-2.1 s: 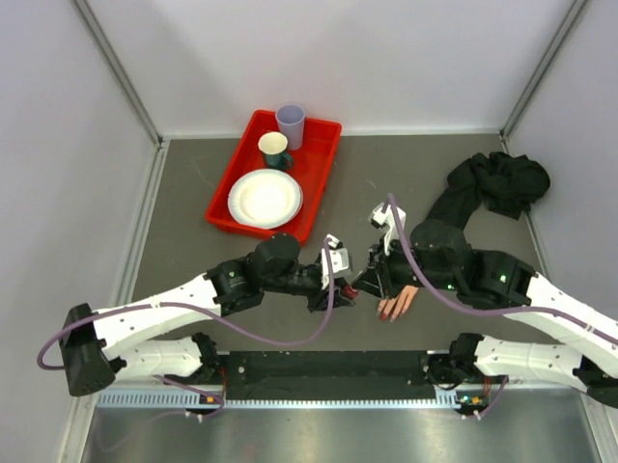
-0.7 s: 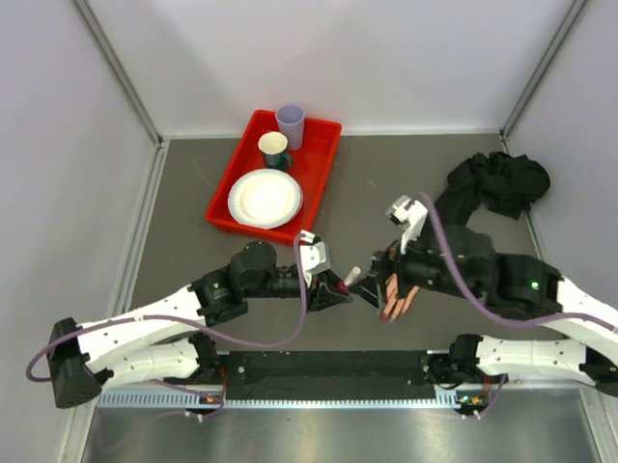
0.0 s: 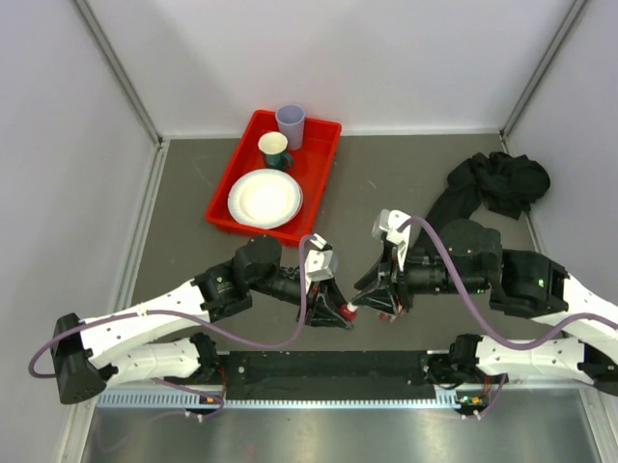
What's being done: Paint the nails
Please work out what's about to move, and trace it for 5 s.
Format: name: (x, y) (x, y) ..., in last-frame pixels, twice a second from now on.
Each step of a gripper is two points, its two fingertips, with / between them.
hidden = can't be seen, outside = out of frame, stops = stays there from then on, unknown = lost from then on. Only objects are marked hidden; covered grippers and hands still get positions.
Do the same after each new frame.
red nail polish bottle with white cap: (351, 308) (348, 293) hidden (332, 264) (349, 301) (348, 306) (343, 287) (340, 264) (348, 280) (355, 304) (351, 286)
robot's left gripper: (355, 318)/(353, 326) (350, 298)/(351, 306) (337, 261)/(342, 268) (341, 276)/(343, 284) (355, 316)/(354, 324) (354, 321)/(352, 329) (342, 287)/(345, 294) (337, 263)/(341, 270) (350, 298)/(350, 306) (355, 319)/(353, 327) (351, 285)/(353, 293)
robot's right gripper: (352, 298)/(355, 286) (347, 279)/(347, 278) (339, 246)/(341, 246) (355, 277)/(382, 250) (347, 306)/(354, 276) (346, 301)/(347, 290) (346, 270)/(346, 269) (346, 250)/(350, 249) (366, 291)/(379, 266) (354, 307)/(356, 293) (357, 271)/(358, 269)

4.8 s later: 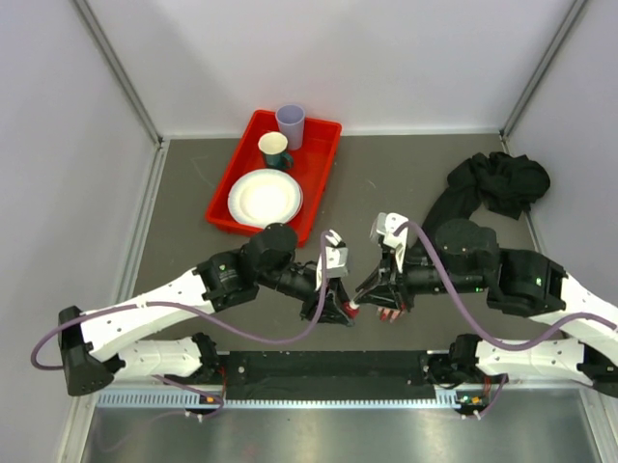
red nail polish bottle with white cap: (354, 305) (348, 262) (348, 264) (354, 303) (353, 307) (351, 274) (348, 250) (352, 284) (352, 292) (353, 268) (347, 265)
robot's left gripper: (355, 312)/(354, 320) (345, 262)/(350, 269) (348, 274)/(351, 281) (355, 317)/(354, 325) (355, 318)/(354, 326) (343, 259)/(348, 266) (344, 256)/(348, 263) (355, 313)/(354, 321) (355, 313)/(354, 321) (349, 261)/(354, 267) (349, 275)/(351, 282)
robot's right gripper: (356, 295)/(356, 293) (354, 248)/(356, 247) (356, 273)/(384, 252) (354, 309)/(359, 288) (353, 300)/(354, 297) (349, 249)/(352, 248) (354, 252)/(382, 241) (353, 304)/(359, 280) (352, 295)/(353, 293) (357, 248)/(359, 247) (365, 262)/(387, 247)

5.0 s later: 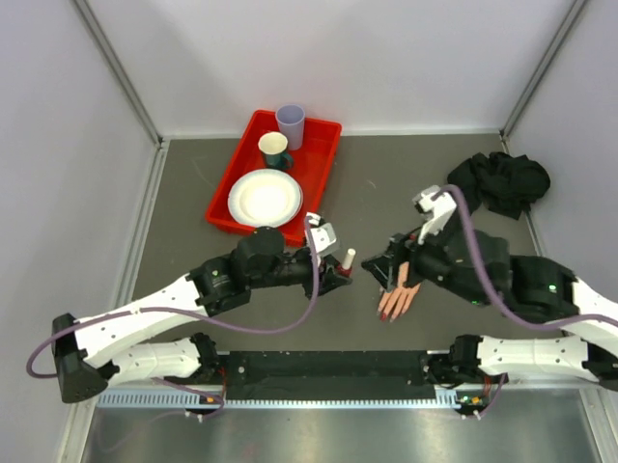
red nail polish bottle with white cap: (347, 263) (350, 302) (347, 305) (343, 263) (346, 267) (350, 301) (350, 304) (346, 293) (340, 276) (340, 275) (346, 290)
robot's left gripper: (348, 271)/(351, 279) (353, 315)/(352, 323) (350, 313)/(349, 321) (340, 264)/(345, 271) (345, 282)/(347, 290) (352, 316)/(350, 324) (352, 318)/(350, 326) (346, 286)/(348, 294) (339, 254)/(344, 261) (346, 291)/(347, 300) (349, 307)/(349, 316)
robot's right gripper: (364, 260)/(388, 246) (346, 300)/(350, 283) (345, 293)/(345, 291) (345, 246)/(347, 245) (350, 276)/(367, 257) (353, 302)/(357, 286) (349, 300)/(354, 280) (347, 273)/(348, 271) (347, 243)/(350, 242) (351, 289)/(362, 268) (347, 290)/(350, 281)

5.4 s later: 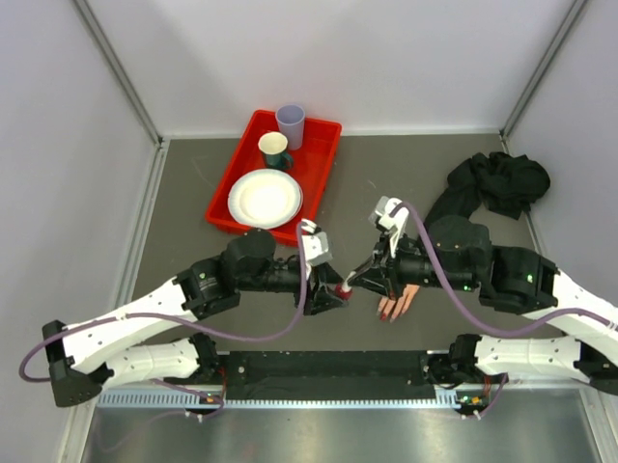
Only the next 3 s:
red nail polish bottle with white cap: (346, 287) (364, 251) hidden hidden hidden hidden (331, 235)
robot's left gripper: (342, 280)/(347, 302) (262, 225)/(297, 244) (246, 226)/(282, 241) (240, 228)/(276, 241) (240, 229)/(276, 242) (241, 229)/(277, 243) (226, 210)/(263, 223)
robot's right gripper: (351, 275)/(351, 274) (374, 228)/(375, 228) (344, 221)/(345, 221) (332, 226)/(333, 226) (330, 229)/(333, 228) (324, 234)/(339, 229) (355, 196)/(395, 189)

